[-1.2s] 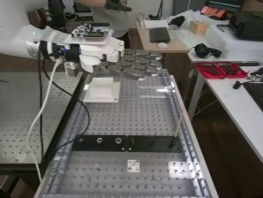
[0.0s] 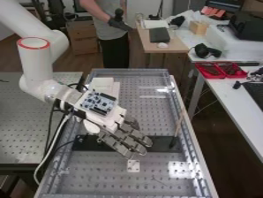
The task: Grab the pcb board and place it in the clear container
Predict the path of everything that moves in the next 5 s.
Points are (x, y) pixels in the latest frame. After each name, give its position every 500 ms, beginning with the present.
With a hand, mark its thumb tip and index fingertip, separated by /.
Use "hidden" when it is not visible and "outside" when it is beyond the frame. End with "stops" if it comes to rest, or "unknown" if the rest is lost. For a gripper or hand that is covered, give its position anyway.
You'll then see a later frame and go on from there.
white and grey robot hand: (138, 128)/(150, 144) (141, 126)/(157, 143) (143, 126)/(161, 144) (145, 124)/(164, 143) (145, 125)/(163, 144) (145, 128)/(164, 146) (146, 130)/(165, 148) (147, 131)/(167, 149) (151, 116)/(169, 131) (156, 90)/(172, 101) (162, 65)/(175, 71)
human hand, black glove on the left: (128, 26)/(133, 30) (129, 27)/(134, 31) (130, 29)/(136, 32) (130, 29)/(135, 33) (131, 30)/(136, 34) (131, 31)/(136, 35) (132, 31)/(137, 35) (132, 32)/(137, 36) (133, 26)/(138, 30) (134, 17)/(139, 19) (135, 7)/(140, 9)

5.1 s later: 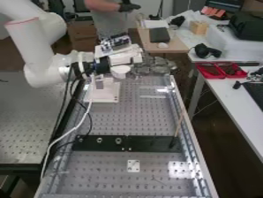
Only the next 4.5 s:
white and grey robot hand: (163, 60)/(175, 65) (166, 50)/(175, 53) (168, 63)/(177, 67) (168, 71)/(177, 77) (168, 71)/(178, 79) (166, 55)/(181, 63) (156, 55)/(174, 66) (156, 51)/(171, 61) (157, 48)/(171, 58) (157, 48)/(170, 58)
human hand, black glove on the left: (135, 5)/(141, 7) (137, 10)/(143, 12) (139, 17)/(144, 20) (139, 15)/(144, 18) (138, 7)/(144, 9) (135, 1)/(142, 4) outside outside outside outside
human hand, bare on the right: outside outside outside outside (138, 35)/(143, 34) (152, 35)/(158, 35) (152, 35)/(158, 34) (152, 33)/(158, 33) outside outside

